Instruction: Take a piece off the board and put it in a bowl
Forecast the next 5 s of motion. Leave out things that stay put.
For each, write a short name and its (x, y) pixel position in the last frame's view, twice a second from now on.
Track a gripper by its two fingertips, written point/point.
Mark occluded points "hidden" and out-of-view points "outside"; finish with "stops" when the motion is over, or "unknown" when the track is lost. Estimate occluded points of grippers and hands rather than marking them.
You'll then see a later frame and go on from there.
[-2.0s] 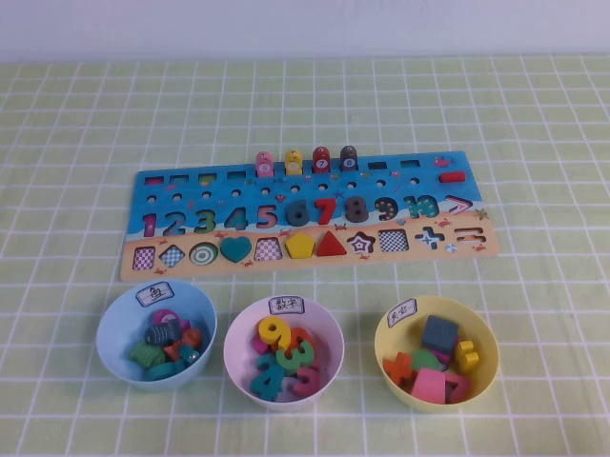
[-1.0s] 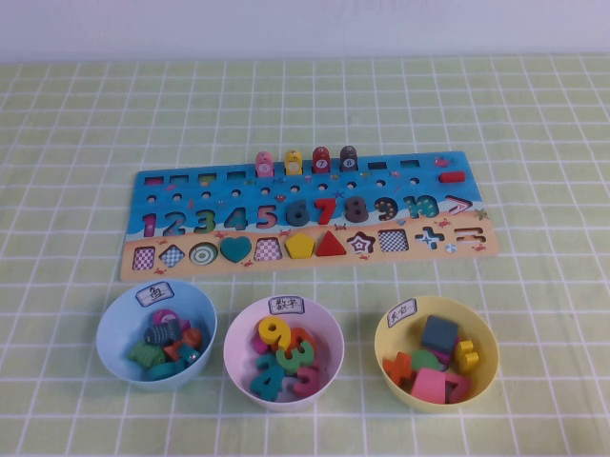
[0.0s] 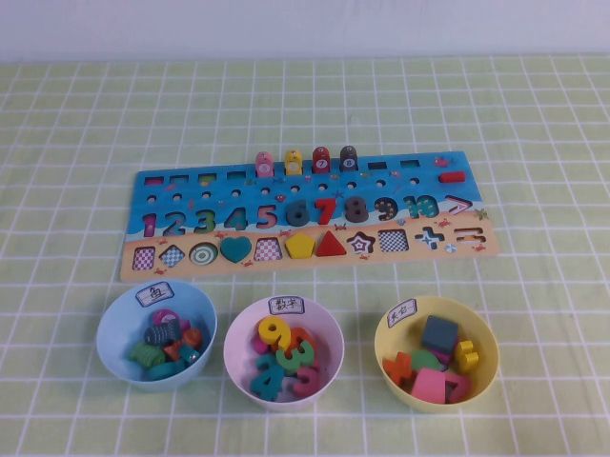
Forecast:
robot's right gripper: outside outside outside outside (594, 114)/(594, 114) (483, 32)/(483, 32) (378, 142)/(378, 142) (331, 129)/(359, 112) (330, 139)/(357, 123) (338, 140)/(365, 127) (337, 146)/(364, 133)

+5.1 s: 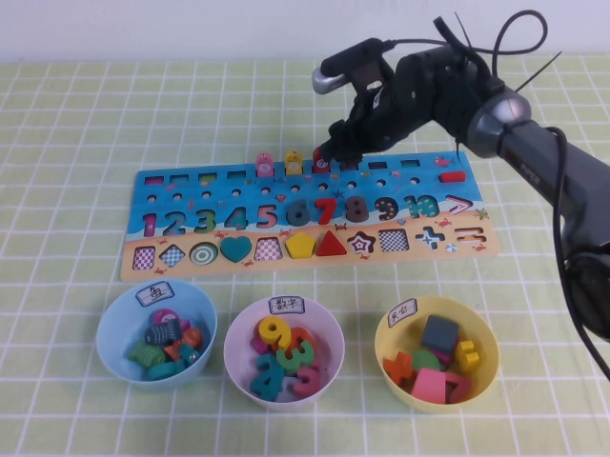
dark brown fish piece with number 8: (349, 159) (349, 159) (355, 146) (362, 133) (346, 121) (316, 206) (251, 296) (152, 334) (131, 356) stops
robot's right gripper: (337, 153)/(364, 140) (344, 155)/(357, 149) (350, 153)/(363, 146) (350, 129)/(364, 122) (333, 114)/(347, 107) (306, 207)/(316, 194) (200, 333)/(206, 314) (134, 317)/(141, 298) (114, 326)/(138, 269) (200, 183)/(201, 182) (391, 204)/(391, 204)

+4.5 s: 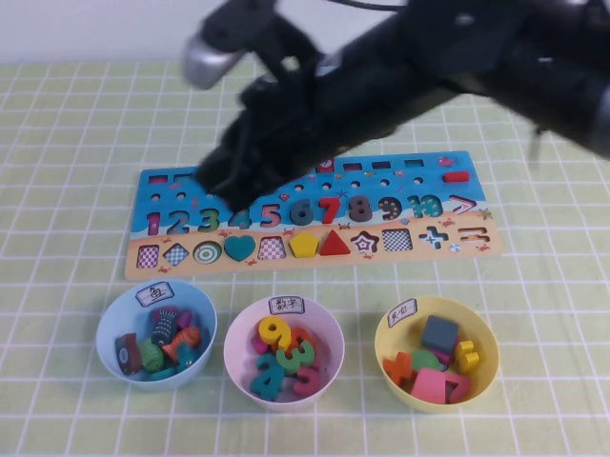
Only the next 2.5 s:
robot's right gripper: (200, 183)/(201, 182) (391, 204)/(391, 204) (547, 268)/(548, 267) (561, 319)/(561, 318) outside outside

